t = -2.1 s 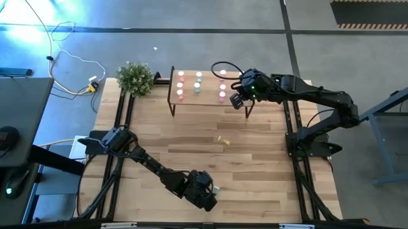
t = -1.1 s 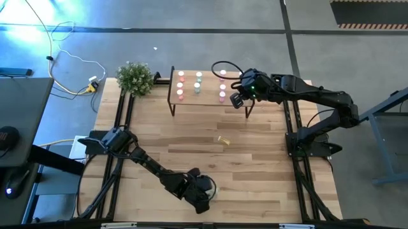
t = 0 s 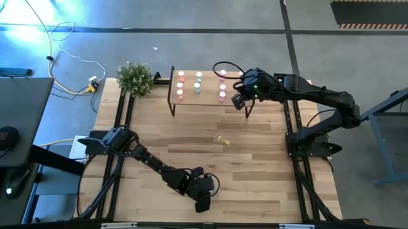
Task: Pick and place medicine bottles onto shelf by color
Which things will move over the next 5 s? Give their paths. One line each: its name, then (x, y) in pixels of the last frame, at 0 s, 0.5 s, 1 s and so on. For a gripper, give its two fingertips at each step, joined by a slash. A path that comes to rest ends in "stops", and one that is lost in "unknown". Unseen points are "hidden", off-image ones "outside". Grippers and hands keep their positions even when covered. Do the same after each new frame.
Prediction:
teal medicine bottle with white cap: hidden (217, 186) (215, 164) (201, 138) (195, 129) (189, 118) (188, 117) (189, 115) stops
robot's left gripper: (209, 191)/(209, 194) (212, 187)/(213, 191) (211, 166)/(213, 170) (199, 141)/(201, 144) (194, 131)/(195, 134) (190, 122)/(190, 125) (191, 121)/(191, 124) stops
robot's right gripper: (238, 90)/(238, 90) (238, 91)/(240, 89) (236, 89)/(240, 84) (229, 90)/(231, 85) (215, 93)/(217, 88) (199, 107)/(200, 103) (189, 117)/(192, 109) (189, 116)/(192, 109) (186, 115)/(188, 109) stops

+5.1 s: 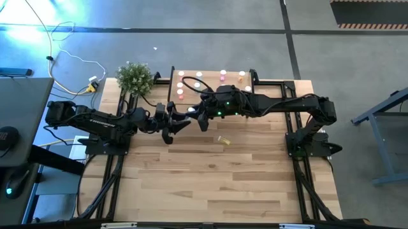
teal medicine bottle with white cap: (190, 113) (193, 110) (199, 92) (198, 94) (196, 96) hidden hidden hidden hidden hidden (198, 96)
robot's left gripper: (191, 117)/(191, 122) (192, 117)/(192, 126) (190, 109)/(190, 118) (179, 97)/(181, 106) (178, 98)/(181, 107) (178, 99)/(181, 108) (178, 98)/(181, 108) (178, 98)/(181, 108) (178, 99)/(181, 108) (179, 101)/(182, 110) (180, 102)/(182, 112)
robot's right gripper: (187, 114)/(188, 111) (189, 110)/(191, 107) (196, 94)/(199, 91) (195, 93)/(197, 89) (193, 98)/(195, 94) (194, 97)/(196, 93) (194, 97)/(196, 94) (194, 99)/(197, 92) (193, 96)/(197, 89) (202, 112)/(206, 105) (219, 129)/(221, 120)

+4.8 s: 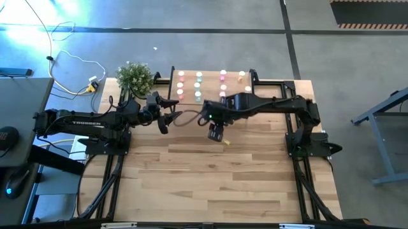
yellow medicine bottle with white cap: (224, 141) (224, 141) (224, 141) (224, 141) hidden hidden hidden hidden hidden hidden (208, 132)
robot's right gripper: (211, 126)/(214, 117) (231, 133)/(234, 125) (233, 138)/(236, 130) (226, 135)/(228, 126) (220, 139)/(222, 131) (218, 141)/(220, 133) (218, 142)/(220, 136) (219, 142)/(221, 138) (218, 142)/(219, 138) (216, 142)/(217, 139) (206, 136)/(208, 133)

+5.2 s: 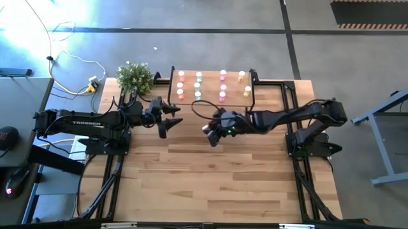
yellow medicine bottle with white cap: (208, 132) (201, 125) (195, 125) (195, 125) (195, 125) (195, 125) (195, 124) (196, 132) (201, 141) (207, 141) (207, 140)
robot's left gripper: (181, 110)/(183, 119) (183, 119)/(182, 128) (191, 127)/(187, 136) (203, 123)/(200, 133) (204, 124)/(202, 130) (203, 126)/(202, 129) (203, 126)/(203, 129) (203, 133)/(202, 136) (206, 141)/(206, 144) (212, 142)/(212, 145) (212, 142)/(212, 145)
robot's right gripper: (204, 132)/(207, 129) (198, 123)/(200, 120) (193, 124)/(194, 120) (192, 126)/(193, 122) (192, 124)/(193, 120) (192, 124)/(193, 120) (194, 125)/(197, 119) (209, 125)/(210, 117) (209, 133)/(210, 122) (206, 144)/(206, 133) (204, 143)/(204, 135)

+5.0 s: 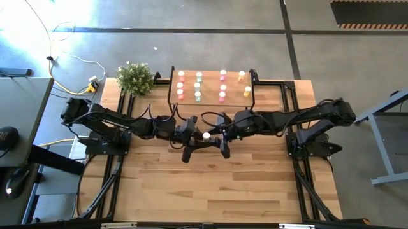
yellow medicine bottle with white cap: (207, 140) (207, 139) (207, 139) (215, 125) (241, 105) (252, 104) (251, 100) (246, 98) stops
robot's left gripper: (212, 142)/(212, 145) (212, 142)/(212, 145) (211, 141)/(210, 148) (204, 131)/(203, 141) (193, 119)/(191, 131) (184, 115)/(182, 127) (183, 108)/(184, 121) stops
robot's right gripper: (204, 143)/(204, 135) (203, 142)/(203, 137) (203, 141)/(203, 137) (209, 129)/(210, 126) (235, 102)/(239, 99) (249, 100)/(253, 98) (248, 97)/(251, 96) (243, 95)/(246, 93) (241, 97)/(244, 96) stops

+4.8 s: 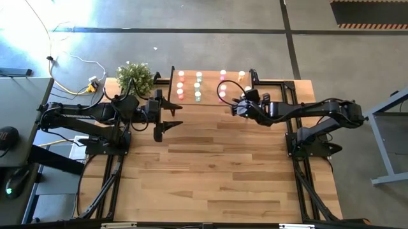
robot's left gripper: (183, 109)/(184, 121) (183, 109)/(184, 121) (183, 109)/(184, 121) (183, 109)/(184, 121) (183, 109)/(184, 121) (183, 110)/(183, 122) (181, 97)/(184, 108) (177, 85)/(182, 94) (175, 79)/(180, 88) stops
robot's right gripper: (240, 96)/(245, 95) (238, 98)/(245, 96) (239, 98)/(245, 96) (240, 102)/(246, 100) (238, 107)/(244, 106) (239, 99)/(245, 97) (250, 82)/(257, 78) (261, 77)/(261, 77) (257, 89)/(258, 89) (252, 97)/(252, 97) (250, 96)/(250, 96)

